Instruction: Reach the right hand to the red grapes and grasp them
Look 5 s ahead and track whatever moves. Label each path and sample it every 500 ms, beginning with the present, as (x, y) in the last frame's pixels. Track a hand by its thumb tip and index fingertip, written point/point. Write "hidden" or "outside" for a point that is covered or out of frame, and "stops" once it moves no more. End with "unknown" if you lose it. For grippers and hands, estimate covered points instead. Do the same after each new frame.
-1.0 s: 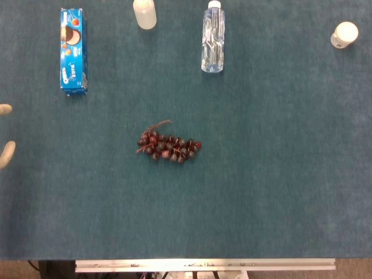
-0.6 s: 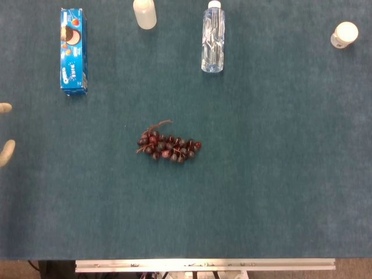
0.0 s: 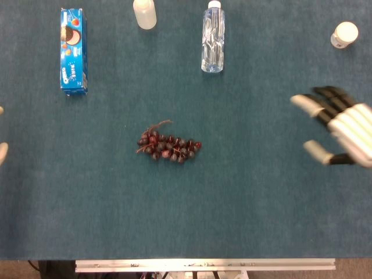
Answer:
left robot hand: (5, 144)/(2, 110) outside outside outside outside outside outside outside outside (16, 143)/(13, 109) (20, 140)/(17, 106)
right robot hand: (306, 144)/(292, 99) (221, 162)/(197, 125) (178, 167)/(153, 136) (172, 169)/(149, 141) (170, 167)/(147, 139) (174, 172)/(149, 145) (173, 170)/(149, 144) (203, 146)/(183, 113) (260, 124)/(252, 77) outside outside

